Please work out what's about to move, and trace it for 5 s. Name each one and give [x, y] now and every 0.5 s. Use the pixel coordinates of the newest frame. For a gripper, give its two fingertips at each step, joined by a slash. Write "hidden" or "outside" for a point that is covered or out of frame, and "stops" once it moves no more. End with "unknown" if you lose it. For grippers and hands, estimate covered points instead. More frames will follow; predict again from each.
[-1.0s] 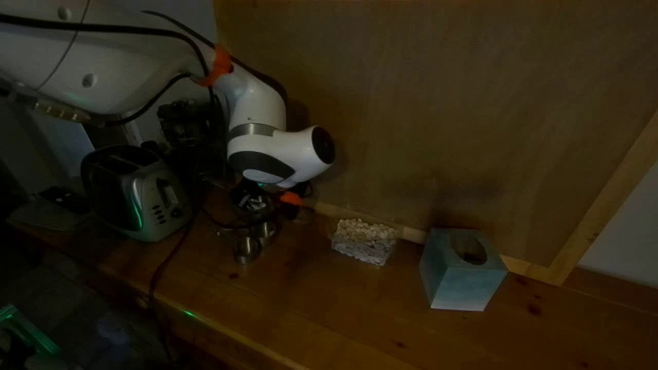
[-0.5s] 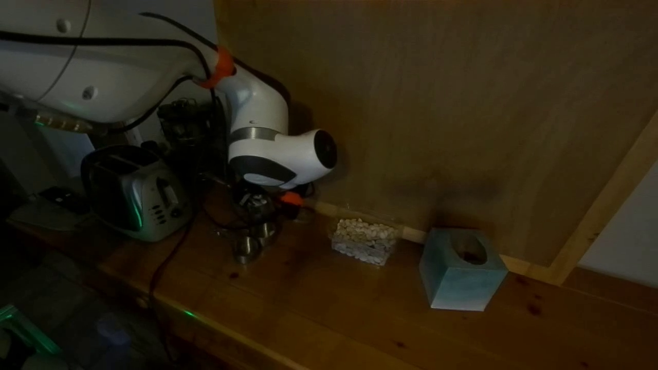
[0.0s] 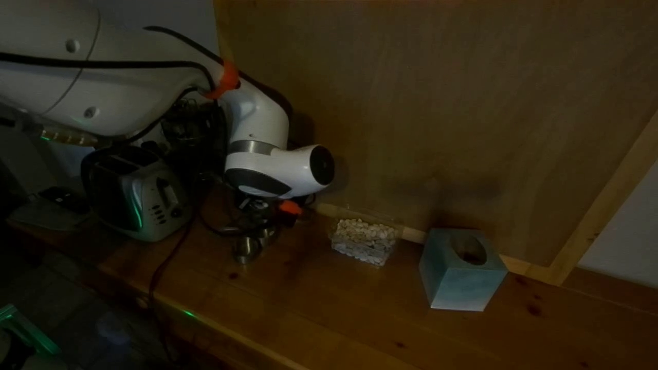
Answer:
small metal measuring cup: [276, 218] [276, 218] [276, 218] [281, 216] [287, 214] [294, 212] [290, 216] [286, 220] [288, 232] [295, 245] [299, 258]
gripper: [238, 194]/[237, 196] [239, 189]/[237, 190] [236, 189]/[235, 191] [233, 191]/[232, 193] [226, 191]/[225, 193] [224, 192]/[223, 194] [246, 188]/[245, 190] [261, 202]/[259, 204] [273, 220]/[272, 222] [281, 238]/[279, 240] [281, 244]/[279, 246]

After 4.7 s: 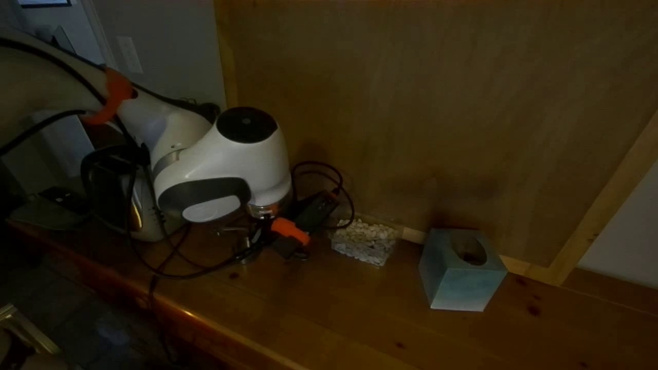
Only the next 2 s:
small metal measuring cup: [297, 250] [300, 262] [303, 275] [306, 273] [307, 271]
gripper: [281, 238]/[279, 240] [282, 248]/[280, 250] [285, 261]/[283, 263] [290, 259]/[279, 269] [305, 243]/[280, 266]

